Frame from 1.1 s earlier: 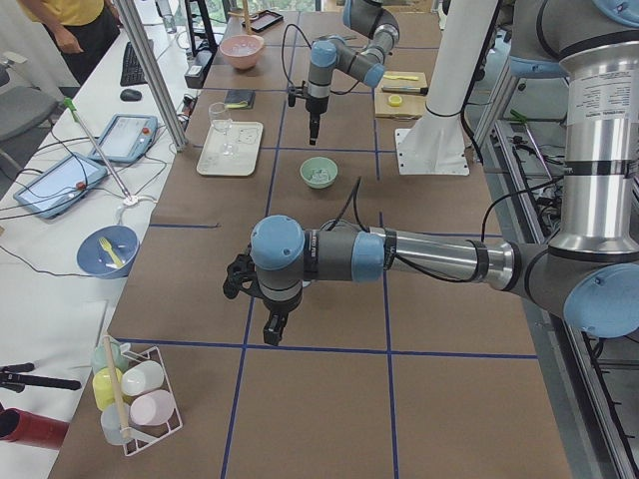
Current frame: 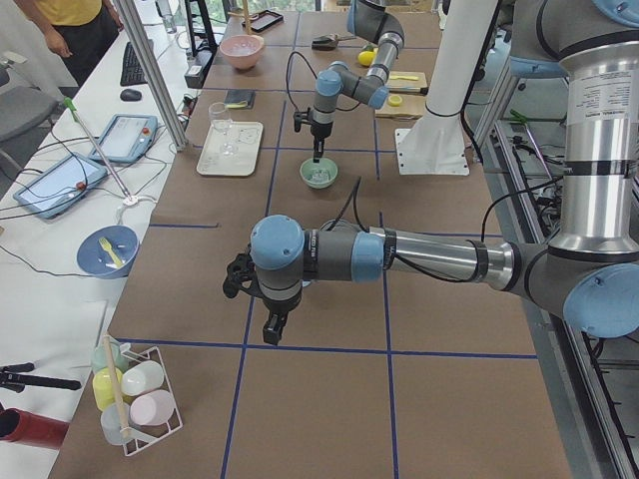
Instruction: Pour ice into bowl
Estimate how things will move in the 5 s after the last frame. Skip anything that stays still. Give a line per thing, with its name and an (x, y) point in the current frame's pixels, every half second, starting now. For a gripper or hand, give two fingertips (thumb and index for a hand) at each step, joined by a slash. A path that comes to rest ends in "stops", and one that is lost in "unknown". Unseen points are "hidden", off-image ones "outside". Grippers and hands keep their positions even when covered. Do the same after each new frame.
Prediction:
light green bowl: (318, 173) (310, 144) (301, 116) (295, 90) (306, 78) (317, 65) stops
hand on the right: (118, 22)/(122, 29) (117, 20)/(121, 26) (116, 18)/(120, 24) (116, 15)/(120, 21) (114, 11)/(118, 17) (113, 7)/(117, 13) outside outside outside (118, 21)/(121, 28) outside
robot's left gripper: (277, 336)/(291, 300) (278, 337)/(291, 301) (281, 345)/(293, 308) (281, 350)/(293, 313) stops
robot's right gripper: (315, 161)/(315, 157) (312, 157)/(312, 156) (297, 119)/(297, 118) (292, 80)/(292, 79) (305, 60)/(305, 59) (317, 57)/(317, 56) (316, 58)/(316, 56) (311, 47)/(309, 40) (312, 13)/(309, 4) (320, 4)/outside (321, 6)/outside

